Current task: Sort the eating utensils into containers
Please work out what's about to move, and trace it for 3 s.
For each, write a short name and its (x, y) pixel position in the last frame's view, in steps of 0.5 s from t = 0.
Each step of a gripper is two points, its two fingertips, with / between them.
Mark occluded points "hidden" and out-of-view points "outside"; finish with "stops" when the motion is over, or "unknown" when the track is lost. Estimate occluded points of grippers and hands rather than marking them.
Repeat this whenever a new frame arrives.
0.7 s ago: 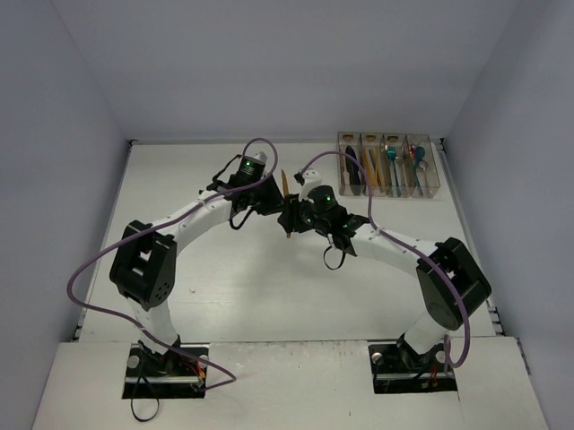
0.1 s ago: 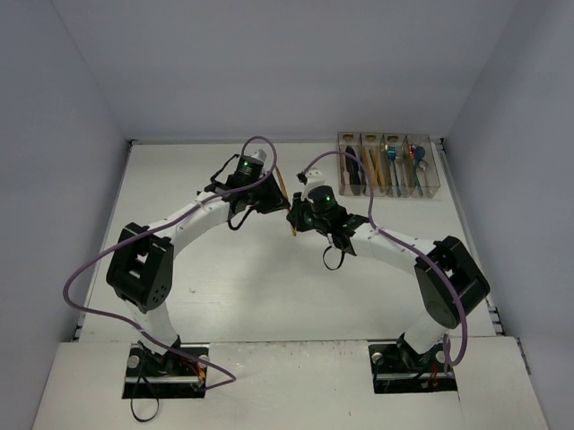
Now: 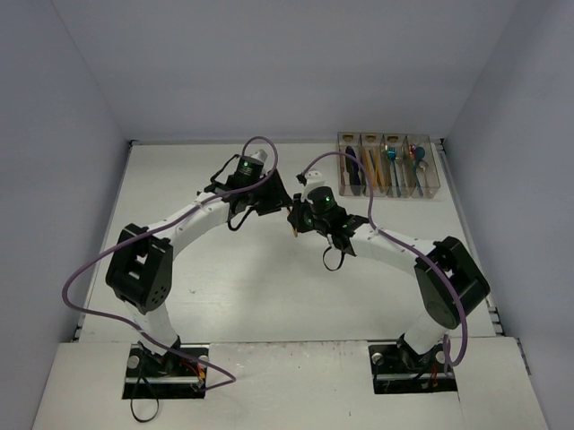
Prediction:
orange plastic knife: (286, 202) (325, 165) (344, 157) (344, 163) (344, 166) stops
robot's left gripper: (282, 208)/(293, 204) (211, 181)/(237, 175) (165, 211)/(201, 208) (161, 210)/(198, 208) (160, 210)/(197, 208) (151, 201)/(190, 197) (139, 214)/(179, 208)
robot's right gripper: (289, 217)/(292, 217) (328, 188)/(332, 187) (350, 170)/(353, 170) (347, 175)/(351, 174) (353, 162)/(372, 161) (423, 166)/(467, 178) (436, 206)/(482, 219)

